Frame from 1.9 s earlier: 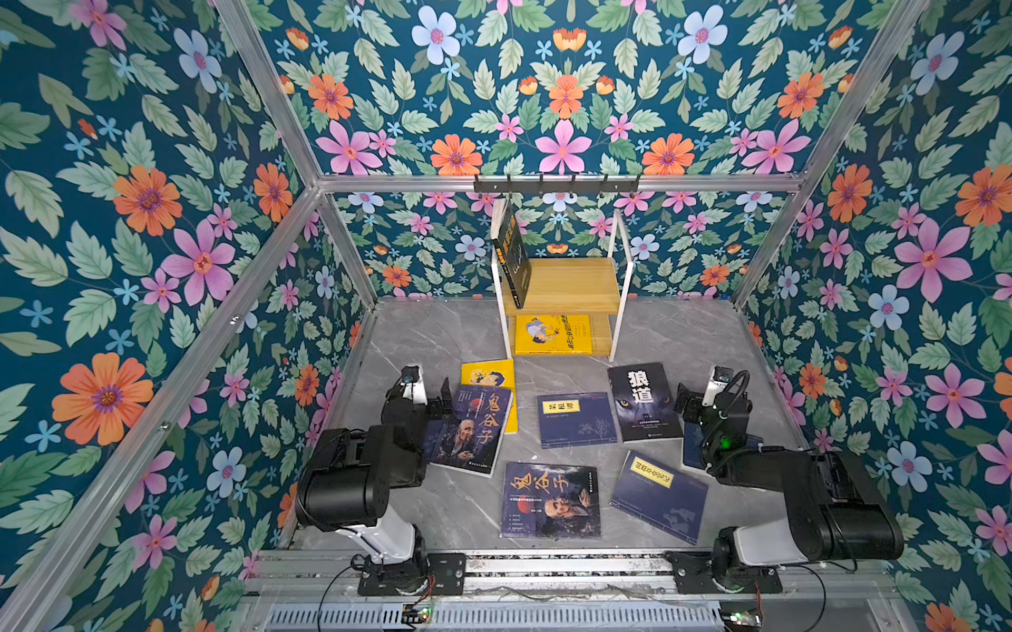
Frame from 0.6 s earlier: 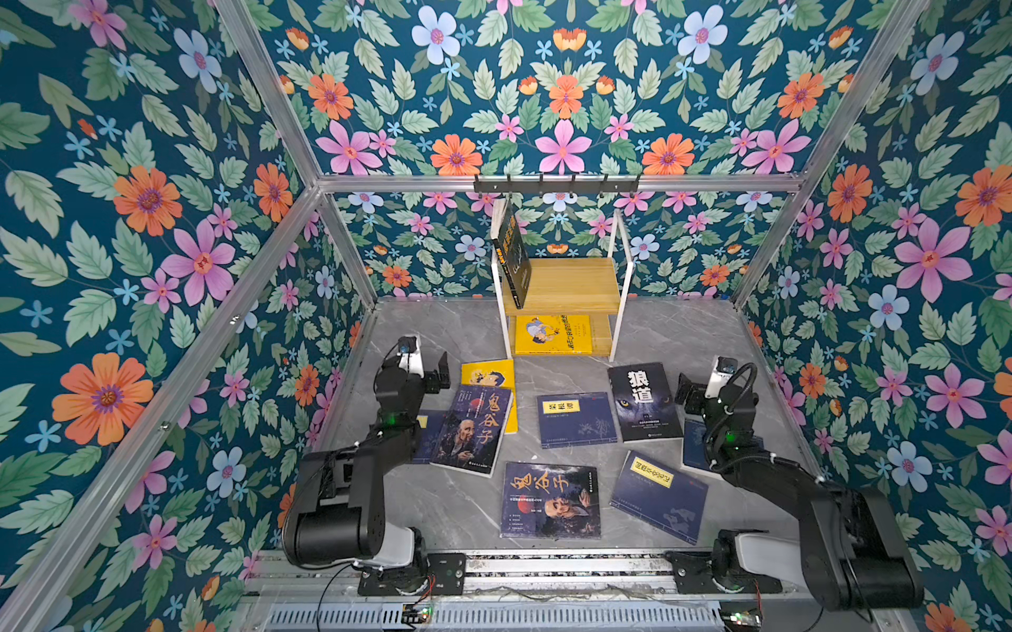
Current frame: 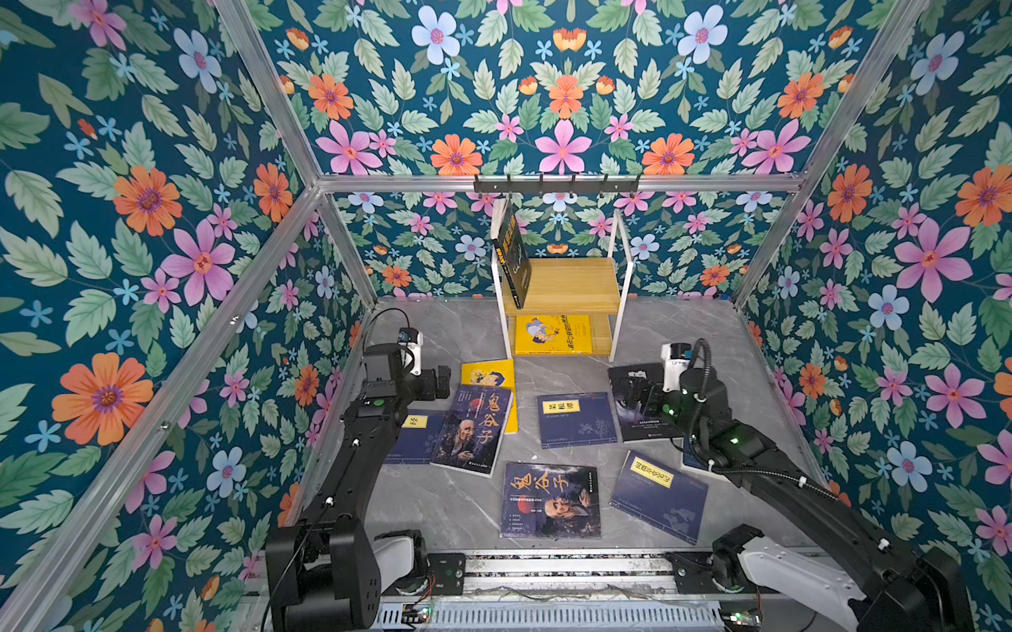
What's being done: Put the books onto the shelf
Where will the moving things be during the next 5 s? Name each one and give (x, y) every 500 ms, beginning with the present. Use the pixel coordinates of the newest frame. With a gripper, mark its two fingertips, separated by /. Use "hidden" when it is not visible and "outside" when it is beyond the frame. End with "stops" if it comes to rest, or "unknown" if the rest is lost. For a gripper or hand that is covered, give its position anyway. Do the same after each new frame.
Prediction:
purple book with portrait cover: (471, 427) (471, 427) (471, 427) (471, 427) (473, 428) (474, 427) (476, 423) (477, 419) (490, 408) (515, 406) (535, 413)
robot's left gripper: (408, 372)/(447, 372) (421, 395)/(454, 390) (436, 410)/(463, 399) (445, 416)/(467, 403) (449, 419)/(470, 405) (451, 419)/(471, 406) (452, 418)/(471, 406) (453, 418)/(472, 405) (426, 358)/(461, 356) (436, 300)/(470, 326) (501, 336)/(510, 383)
robot's right gripper: (618, 380)/(649, 383) (553, 412)/(581, 415) (504, 426)/(522, 431) (495, 437)/(509, 444) (492, 439)/(504, 447) (491, 439)/(500, 445) (487, 433)/(495, 438) (484, 426)/(488, 428) (497, 415)/(499, 416) (535, 421)/(537, 418) (557, 425)/(558, 421)

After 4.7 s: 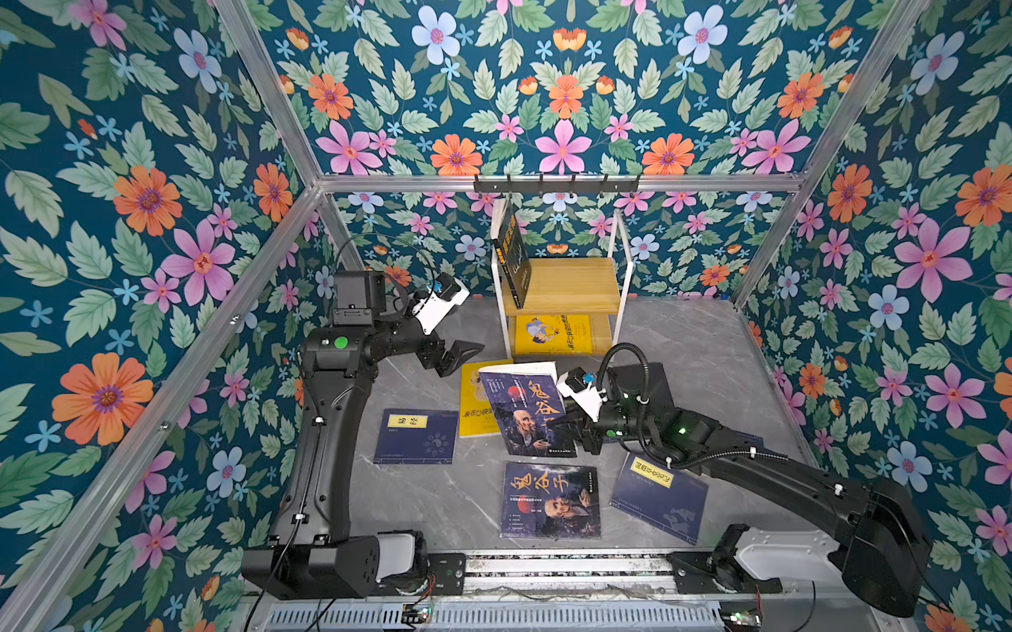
purple book with portrait cover: (528, 409) (539, 416) (532, 404) (525, 392) (519, 380) (519, 374) (515, 373) (523, 370) (561, 331) (587, 288) (563, 265)
robot's left gripper: (460, 311)/(484, 347) (519, 355)/(522, 402) (531, 387)/(531, 399) (524, 380)/(525, 384) (499, 354)/(502, 354) (491, 356)/(493, 354) (486, 357)/(488, 354) (469, 357)/(477, 343) (434, 358)/(458, 343) (420, 360)/(453, 352) (426, 359)/(460, 354)
robot's right gripper: (548, 424)/(549, 421) (557, 427)/(558, 422) (554, 428)/(554, 423) (568, 428)/(577, 401) (557, 418)/(576, 388) (513, 421)/(531, 390) (509, 397)/(519, 382) (526, 386)/(529, 382) (585, 359)/(589, 357) (592, 294)/(597, 293) (560, 253)/(564, 253)

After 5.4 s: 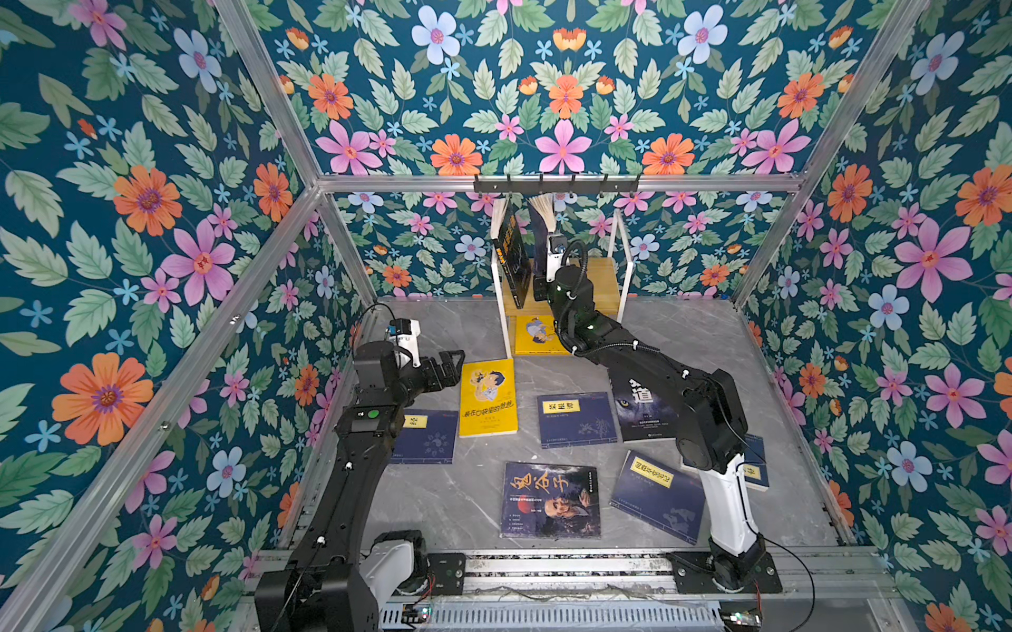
purple book with portrait cover: (544, 246) (536, 251) (528, 256) (523, 258) stops
robot's right gripper: (547, 257)/(551, 256) (535, 261)/(540, 261) (524, 272)/(537, 269) (519, 294)/(536, 286) (565, 279)/(566, 279) (546, 293)/(548, 292) (535, 289)/(537, 289) (535, 293)/(542, 291) (521, 303)/(551, 294) (510, 294)/(541, 285) (510, 290)/(539, 281)

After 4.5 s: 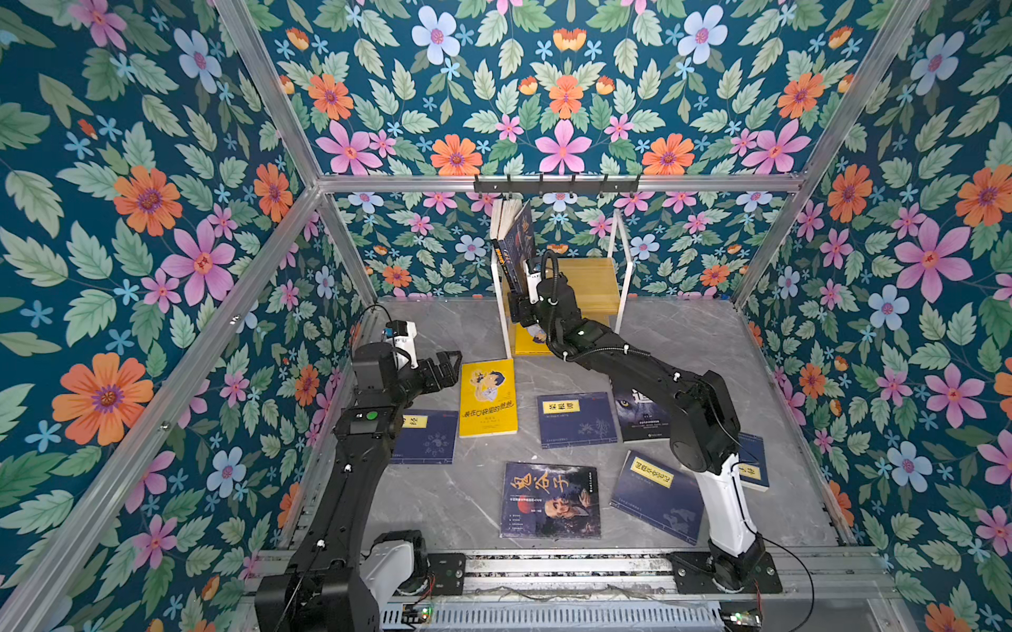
robot's left gripper: (426, 361)/(460, 354) (427, 362)/(460, 355) (427, 363)/(461, 355) (426, 364)/(460, 356) (426, 364)/(460, 356) (426, 364)/(460, 356) (425, 365)/(460, 358) (436, 380)/(466, 368) (445, 391)/(471, 375) (457, 390)/(477, 375) (467, 396)/(481, 383)
robot's right gripper: (509, 293)/(540, 284) (511, 289)/(539, 281) (522, 287)/(532, 284) (523, 288)/(531, 285) (513, 293)/(528, 288) (513, 302)/(535, 292) (536, 338)/(561, 328) (535, 383)/(558, 380) (516, 382)/(536, 383) (508, 388)/(525, 392) (504, 386)/(518, 392)

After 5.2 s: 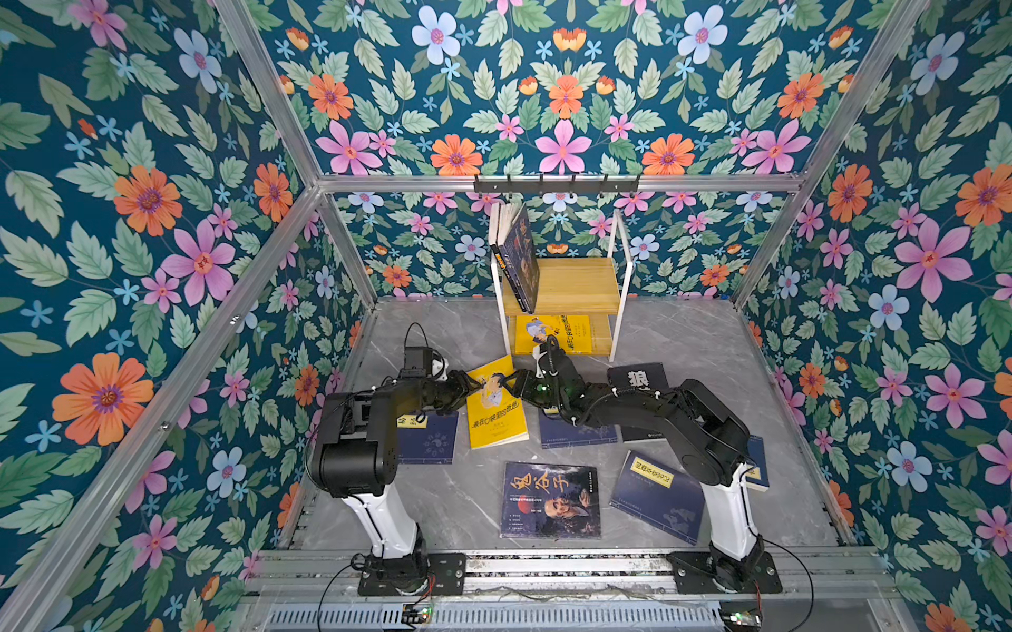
yellow book with cartoon cover: (495, 401) (498, 406) (504, 404) (507, 402) (505, 398) (500, 389) (498, 374) (503, 367) (503, 367) (523, 387) (533, 419)
robot's left gripper: (467, 400)/(480, 387) (470, 403)/(478, 394) (475, 397)/(481, 389) (473, 402)/(486, 386) (486, 394)/(489, 390) (476, 376)/(478, 374) (476, 355)/(478, 354) (478, 349)/(479, 349) (475, 348)/(480, 350) (456, 317)/(480, 330) (486, 333)/(504, 369)
robot's right gripper: (503, 381)/(517, 387) (507, 388)/(517, 394) (512, 394)/(515, 396) (516, 390)/(518, 391) (515, 389)/(517, 391) (518, 384)/(534, 395) (527, 378)/(546, 381) (513, 388)/(523, 384) (513, 382)/(513, 382) (537, 404)/(537, 401) (551, 431)/(552, 428)

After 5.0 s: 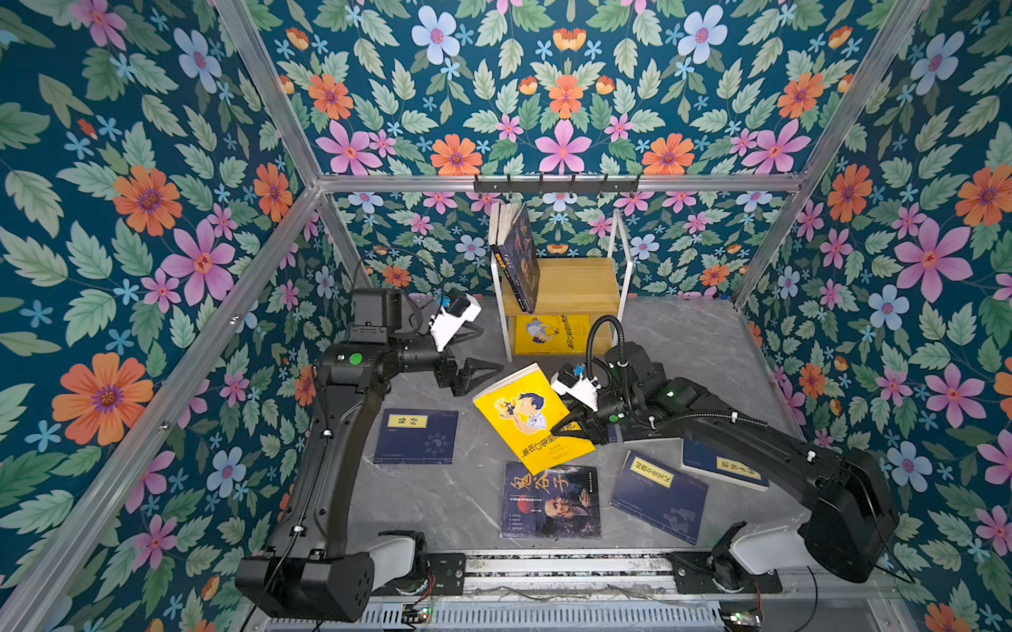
yellow book with cartoon cover: (533, 419) (531, 429) (530, 427) (514, 390) (512, 374) (519, 375) (524, 378) (530, 381) (555, 331) (588, 274) (569, 256)
robot's left gripper: (486, 333)/(504, 369) (508, 377)/(517, 413) (515, 398)/(516, 403) (495, 367)/(498, 369) (485, 357)/(488, 356) (482, 360)/(484, 358) (481, 358)/(483, 356) (469, 353)/(482, 341) (442, 349)/(469, 340) (425, 352)/(460, 346) (428, 351)/(464, 348)
robot's right gripper: (551, 431)/(552, 428) (547, 440)/(547, 437) (553, 448)/(555, 429) (572, 435)/(584, 408) (552, 432)/(564, 404) (522, 414)/(532, 388) (513, 384)/(517, 377) (534, 388)/(536, 385) (578, 373)/(581, 370) (598, 294)/(602, 293) (565, 265)/(569, 265)

